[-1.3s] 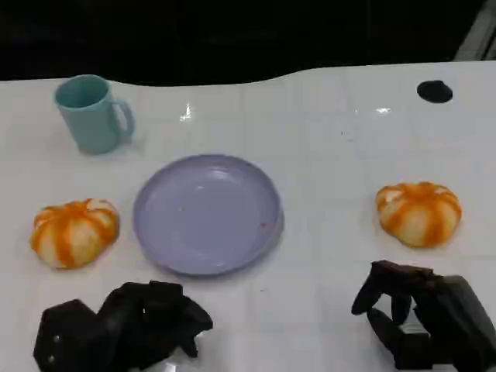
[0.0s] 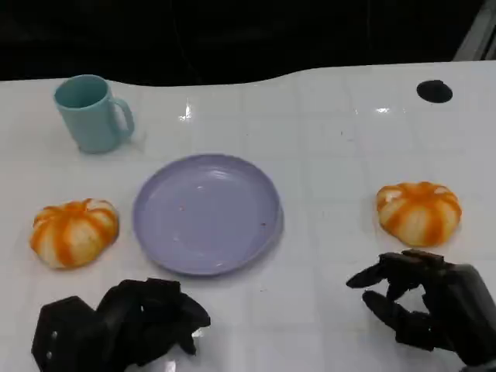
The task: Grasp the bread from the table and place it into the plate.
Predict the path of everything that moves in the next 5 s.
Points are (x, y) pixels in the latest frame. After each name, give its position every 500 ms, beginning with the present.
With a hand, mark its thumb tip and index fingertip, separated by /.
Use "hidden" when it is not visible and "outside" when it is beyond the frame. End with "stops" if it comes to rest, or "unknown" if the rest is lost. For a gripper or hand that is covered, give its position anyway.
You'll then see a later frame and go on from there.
orange striped bread roll: (419, 214) (419, 214) (419, 214) (419, 214) (419, 214) (415, 209) (408, 200) (376, 193) (306, 190) (245, 193) (216, 217)
right robot hand: (365, 295)/(348, 284) (385, 267)/(373, 203) (407, 257)/(394, 175) (411, 254)/(397, 178) (415, 252)/(401, 181) (412, 244)/(399, 183) (405, 232)/(394, 186) (375, 226)/(364, 186) (311, 226)/(296, 184) (257, 229)/(235, 185) (238, 243)/(206, 194)

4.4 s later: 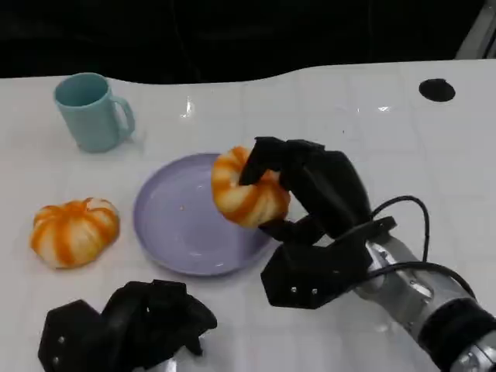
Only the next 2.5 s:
orange striped bread roll: (250, 188) (222, 212) (211, 226) (214, 233) stops
right robot hand: (260, 226)/(241, 183) (242, 240)/(212, 192) (250, 250)/(218, 187) (274, 257)/(247, 172) (334, 277)/(311, 225) (365, 294)/(346, 283)

